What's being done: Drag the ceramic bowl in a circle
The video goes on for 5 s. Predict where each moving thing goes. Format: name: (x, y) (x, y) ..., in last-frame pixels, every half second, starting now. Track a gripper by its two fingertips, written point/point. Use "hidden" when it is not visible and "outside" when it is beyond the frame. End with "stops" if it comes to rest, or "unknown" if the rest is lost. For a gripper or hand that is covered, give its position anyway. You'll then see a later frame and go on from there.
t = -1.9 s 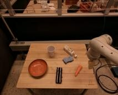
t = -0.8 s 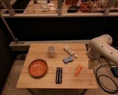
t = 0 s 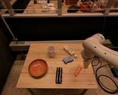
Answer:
robot's right gripper: (87, 68)/(83, 55) (83, 68)/(78, 54) (79, 67)/(73, 54) (73, 67)/(66, 55) (70, 67)/(61, 56) (67, 67)/(57, 56) (62, 67)/(52, 57) (60, 67)/(50, 57) (56, 65)/(49, 59) (51, 62)/(50, 61) (50, 61)/(49, 60)

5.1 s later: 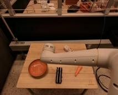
robot's right gripper: (50, 61)/(49, 60) (49, 60)/(48, 59) (49, 59)/(46, 58) (48, 58)/(47, 57) (48, 56)/(47, 56) (48, 55)/(47, 55) (48, 55)/(47, 54) (50, 57)/(49, 56) (50, 58)/(49, 58) (50, 61)/(48, 60) (49, 62)/(48, 61)

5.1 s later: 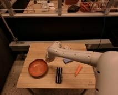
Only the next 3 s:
robot's right gripper: (49, 62)/(48, 62) (48, 63)/(47, 62) (50, 64)/(48, 63) (54, 64)/(45, 64) (55, 64)/(43, 65) (54, 64)/(43, 65) (52, 65)/(42, 66)

